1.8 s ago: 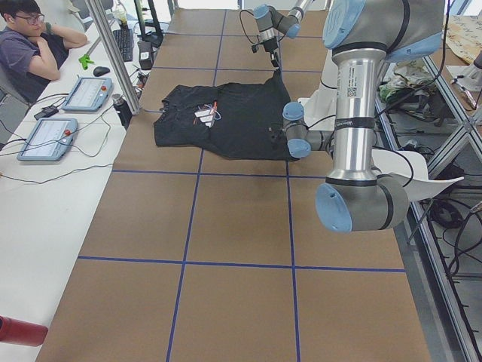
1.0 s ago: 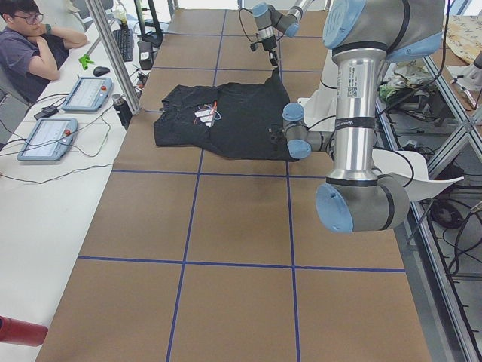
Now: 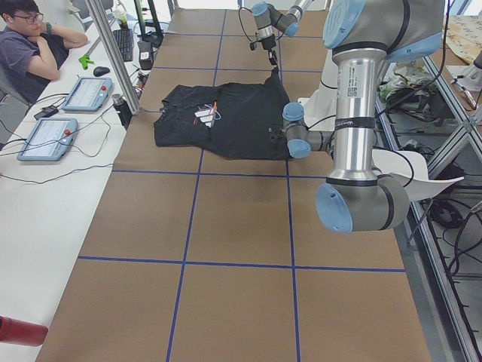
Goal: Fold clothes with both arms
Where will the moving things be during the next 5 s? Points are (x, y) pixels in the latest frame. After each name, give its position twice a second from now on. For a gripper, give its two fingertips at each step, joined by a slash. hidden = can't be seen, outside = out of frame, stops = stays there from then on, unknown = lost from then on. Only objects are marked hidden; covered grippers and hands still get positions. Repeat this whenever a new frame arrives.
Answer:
black t-shirt: (227, 121) (227, 121) (233, 119) (240, 117) (243, 116) (240, 116) (234, 117) (229, 117) (224, 118) (220, 117) (216, 116)
robot's left gripper: (294, 157)/(291, 149) (292, 151)/(292, 151) (296, 143)/(296, 143) (304, 139)/(304, 139) (314, 130)/(314, 130) (297, 121)/(296, 121) (269, 118)/(268, 118) (250, 121)/(249, 121) (228, 125)/(228, 124) (215, 128)/(215, 127) (205, 135)/(205, 135)
robot's right gripper: (278, 70)/(279, 70) (278, 70)/(278, 70) (280, 66)/(280, 66) (290, 58)/(291, 58) (297, 51)/(297, 51) (285, 52)/(285, 52) (269, 53)/(269, 53) (249, 49)/(250, 49) (235, 51)/(235, 51) (219, 52)/(219, 52) (205, 56)/(206, 56)

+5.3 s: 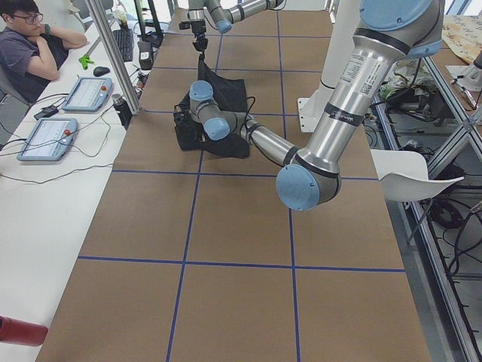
robot's left gripper: (201, 140)/(200, 140) (195, 141)/(194, 141) (192, 137)/(192, 137) (189, 139)/(189, 139) (188, 142)/(188, 141) (188, 136)/(187, 136) (188, 133)/(187, 133) (186, 139)/(182, 124) (181, 136)/(176, 119) (181, 132)/(176, 115) (181, 129)/(177, 111)
robot's right gripper: (204, 58)/(204, 58) (203, 59)/(203, 59) (199, 60)/(199, 60) (195, 61)/(195, 61) (195, 62)/(195, 62) (194, 62)/(194, 62) (193, 63)/(194, 63) (191, 63)/(198, 60) (203, 71)/(210, 67) (226, 78)/(231, 74) (237, 85)/(241, 79)

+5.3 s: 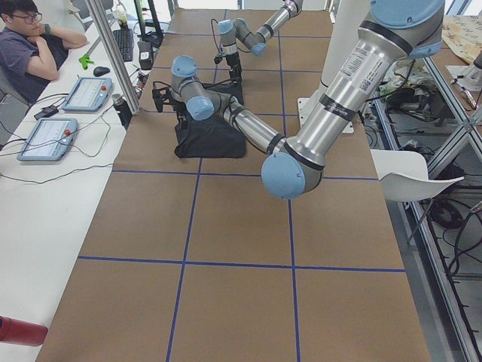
black t-shirt: (211, 120) (211, 119) (216, 117) (225, 115) (235, 115) (245, 115) (251, 115) stops
robot's left gripper: (181, 129)/(177, 111) (181, 129)/(177, 111) (181, 129)/(176, 111) (182, 127)/(177, 109) (183, 124)/(178, 106) (184, 123)/(180, 106) (201, 130)/(196, 113) (220, 145)/(216, 129) (228, 149)/(224, 134) (234, 154)/(231, 140) (237, 157)/(233, 142)
robot's right gripper: (238, 86)/(242, 80) (239, 83)/(240, 81) (244, 80)/(244, 80) (268, 77)/(268, 77) (295, 81)/(295, 80) (299, 80)/(299, 79) (267, 67)/(271, 64) (249, 58)/(254, 56) (246, 57)/(252, 56) stops

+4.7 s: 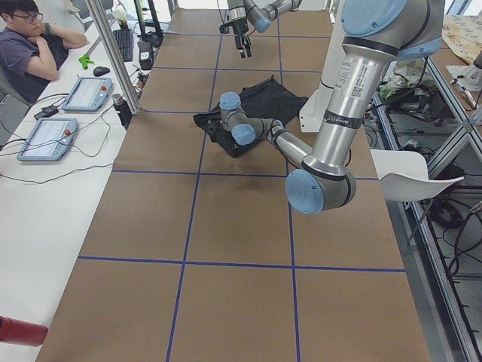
black t-shirt: (251, 115) (251, 115) (251, 115) (250, 115) (248, 115) (247, 115) (242, 115) (233, 116) (225, 117) (221, 119) (218, 121)
robot's left gripper: (236, 156)/(232, 141) (239, 157)/(235, 141) (243, 156)/(239, 142) (243, 154)/(240, 145) (241, 149)/(241, 147) (238, 147)/(238, 146) (219, 146)/(219, 146) (197, 136)/(197, 136) (180, 128)/(180, 128) (173, 130)/(173, 129) (168, 130)/(168, 126)

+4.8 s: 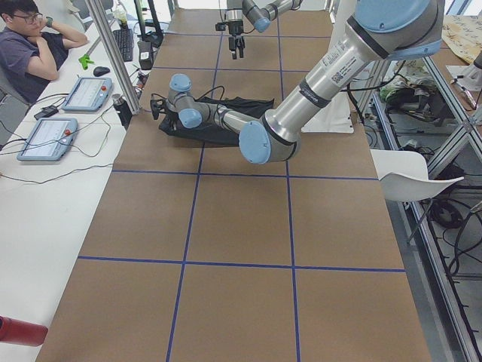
robot's left gripper: (171, 130)/(171, 129) (162, 130)/(160, 116) (164, 136)/(163, 119) (173, 145)/(172, 128) stops
robot's right gripper: (236, 59)/(243, 57) (240, 70)/(244, 67) (244, 83)/(245, 76) (247, 95)/(244, 83) (245, 105)/(241, 92) stops

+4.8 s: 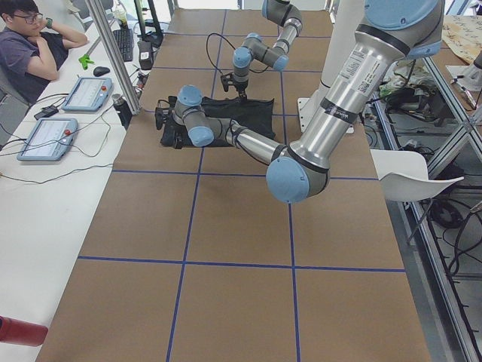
robot's right gripper: (244, 103)/(239, 90) (245, 105)/(240, 92) (244, 106)/(240, 94) (242, 104)/(238, 92) (240, 102)/(236, 89) (242, 97)/(238, 85) (245, 88)/(241, 75) (248, 89)/(244, 77) (255, 95)/(250, 83) (257, 98)/(251, 86) (257, 99)/(252, 87)

